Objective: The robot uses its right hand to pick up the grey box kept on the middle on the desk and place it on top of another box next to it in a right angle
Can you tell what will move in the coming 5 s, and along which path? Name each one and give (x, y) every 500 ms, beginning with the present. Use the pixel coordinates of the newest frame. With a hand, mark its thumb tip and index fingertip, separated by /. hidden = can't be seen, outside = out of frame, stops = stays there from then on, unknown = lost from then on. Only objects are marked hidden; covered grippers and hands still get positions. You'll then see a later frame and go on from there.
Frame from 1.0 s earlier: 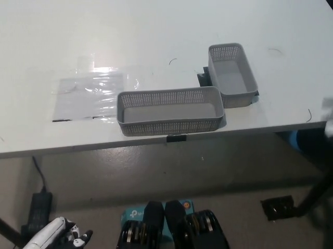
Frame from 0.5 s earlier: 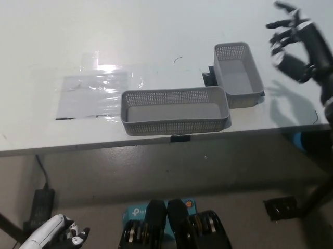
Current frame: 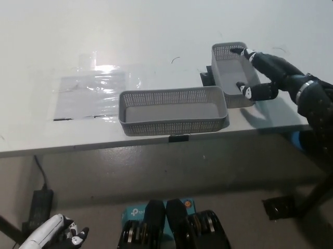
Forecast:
short grey perforated box: (235, 74) (234, 74) (235, 73) (236, 71) (238, 71) (257, 69) (269, 52) (241, 27) (181, 35) (186, 58) (186, 79)
left robot hand: (87, 229)/(70, 221) (88, 228)/(71, 221) (91, 225)/(73, 218) (93, 222)/(74, 215) (91, 227)/(73, 219) (90, 232)/(72, 224) (89, 232)/(71, 224) (88, 232)/(70, 224) (89, 231)/(72, 223) (89, 229)/(72, 221) (92, 223)/(74, 215)
right robot hand: (237, 84)/(231, 50) (243, 104)/(234, 76) (240, 108)/(231, 86) (240, 105)/(232, 89) (240, 103)/(233, 88) (254, 99)/(249, 85) (267, 86)/(262, 68) (240, 66)/(235, 44) (184, 76)/(176, 55) (189, 91)/(182, 76) (189, 107)/(183, 95)

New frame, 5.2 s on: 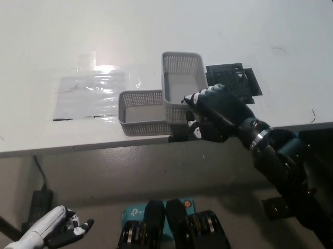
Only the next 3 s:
short grey perforated box: (185, 87) (186, 91) (179, 94) (170, 97) stops
left robot hand: (93, 221)/(74, 213) (94, 220)/(75, 213) (93, 221)/(75, 213) (93, 223)/(75, 215) (93, 226)/(76, 218) (93, 227)/(76, 220) (95, 228)/(77, 221)
right robot hand: (188, 114)/(182, 102) (190, 119)/(183, 108) (196, 131)/(176, 107) (199, 135)/(171, 102) (198, 129)/(168, 95) (238, 110)/(212, 75) (301, 133)/(285, 106)

